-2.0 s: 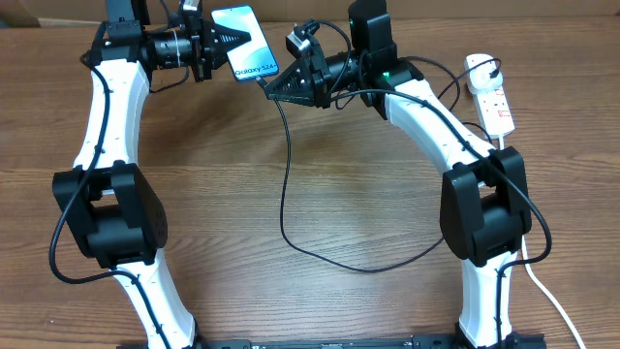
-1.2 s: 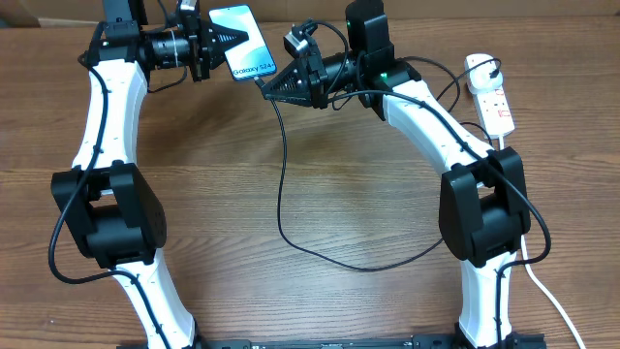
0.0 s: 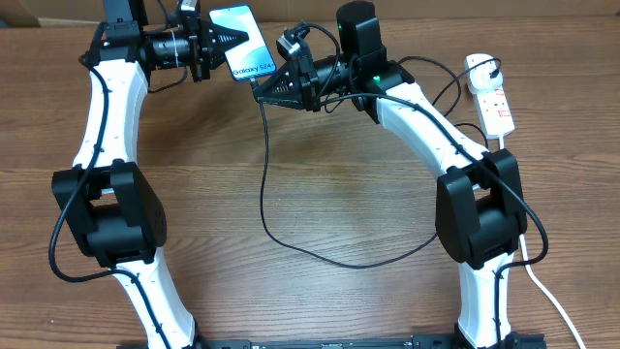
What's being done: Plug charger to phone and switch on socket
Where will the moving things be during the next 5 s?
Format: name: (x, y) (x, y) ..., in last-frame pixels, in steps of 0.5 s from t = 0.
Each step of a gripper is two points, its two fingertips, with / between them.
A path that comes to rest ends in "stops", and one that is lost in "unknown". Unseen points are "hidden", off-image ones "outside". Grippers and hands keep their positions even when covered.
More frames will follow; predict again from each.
Galaxy S24+ phone: (243, 43) (243, 43) (239, 47) (237, 65) (236, 67) (235, 68) (235, 68) (238, 66) (242, 60) (251, 56) (257, 53)
black charger cable plug: (255, 85) (256, 85) (306, 99) (338, 128) (347, 135) (351, 139) (349, 139) (336, 140) (305, 133) (288, 120) (279, 108)
robot's left gripper: (248, 41)/(248, 41) (247, 41)/(247, 40) (242, 47)/(242, 47) (238, 65)/(238, 65) (237, 66)/(237, 66) (237, 66)/(237, 66) (237, 66)/(237, 66) (242, 63)/(242, 63) (247, 54)/(247, 54) (256, 52)/(256, 51) (263, 48)/(263, 48)
robot's right gripper: (259, 97)/(259, 97) (262, 96)/(262, 96) (307, 105)/(307, 105) (348, 145)/(348, 145) (348, 145)/(355, 148) (351, 144)/(356, 147) (351, 145)/(351, 145) (333, 141)/(333, 141) (307, 131)/(307, 131) (289, 128)/(289, 128) (286, 115)/(286, 115)

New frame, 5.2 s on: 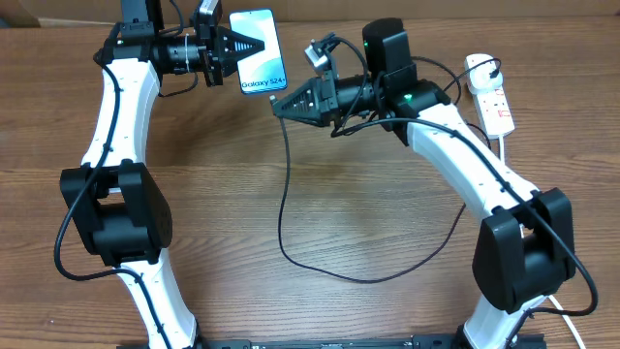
black charger cable plug: (275, 104) (268, 98) (267, 93) (266, 93) (266, 92) (266, 90) stops
robot's right gripper: (277, 113)/(277, 113) (271, 108)/(271, 108) (269, 102)/(269, 102) (269, 102)/(269, 102) (270, 101)/(270, 101) (269, 98)/(269, 98) stops

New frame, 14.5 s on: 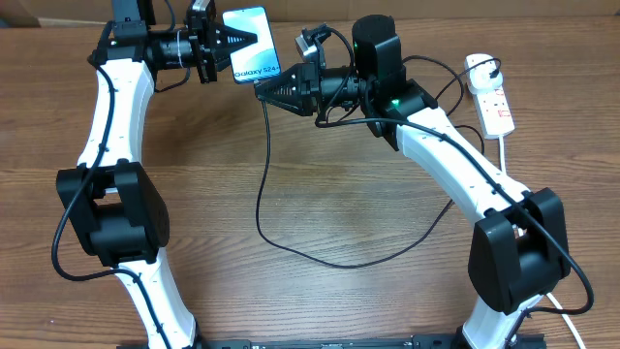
Galaxy S24+ phone: (252, 45) (250, 45) (248, 44) (244, 43) (242, 48) (244, 66) (246, 81) (246, 81) (246, 81) (246, 81) (254, 71)
black charger cable plug: (258, 88) (262, 85) (262, 84) (259, 84) (271, 98) (316, 138) (352, 170) (351, 174) (347, 178) (346, 178) (334, 172)
robot's left gripper: (256, 42)/(256, 42) (255, 42)/(255, 42) (254, 42)/(254, 42) (250, 41)/(250, 41) (237, 38)/(237, 38) (226, 68)/(227, 68) (249, 80)/(249, 80) (249, 81)/(249, 81) (249, 81)/(249, 81) (249, 81)/(249, 81) (253, 76)/(253, 76)
robot's right gripper: (262, 94)/(262, 94) (269, 89)/(269, 89) (268, 87)/(268, 88) (264, 88)/(264, 88) (273, 100)/(273, 100) (337, 137)/(337, 137) (354, 167)/(354, 168) (352, 175)/(352, 176) (349, 182)/(350, 183) (348, 183)/(349, 184) (345, 183)/(345, 183)

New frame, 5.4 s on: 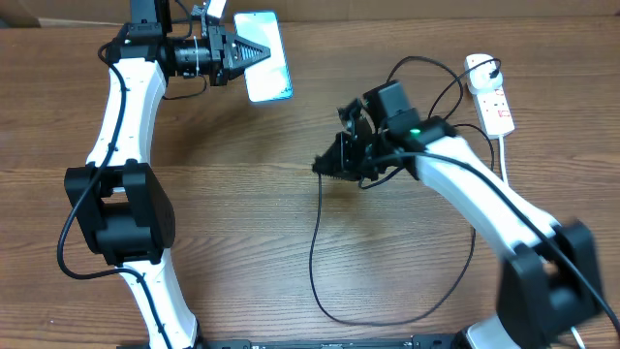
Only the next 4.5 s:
Galaxy S24+ phone: (263, 57) (276, 59) (252, 45) (262, 42) (272, 39) (282, 37) (286, 37) (288, 38) (284, 38) (282, 37)
black charger cable plug: (318, 164) (296, 151) (307, 140) (305, 130) (303, 121) (301, 111) (296, 111) (293, 108) (299, 96) (290, 100)
robot's left gripper: (268, 53)/(268, 53) (280, 55)/(280, 55) (252, 37)/(252, 37) (247, 75)/(247, 75) (286, 42)/(286, 42) (285, 30)/(285, 30) (292, 33)/(292, 33) (293, 34)/(293, 34) (286, 33)/(286, 32) (286, 32)/(286, 32)
robot's right gripper: (316, 169)/(316, 169) (298, 162)/(298, 162) (308, 151)/(308, 151) (309, 159)/(309, 159) (306, 148)/(306, 148) (301, 124)/(301, 124) (294, 125)/(294, 125) (293, 122)/(293, 122) (300, 106)/(300, 106) (288, 114)/(288, 114)

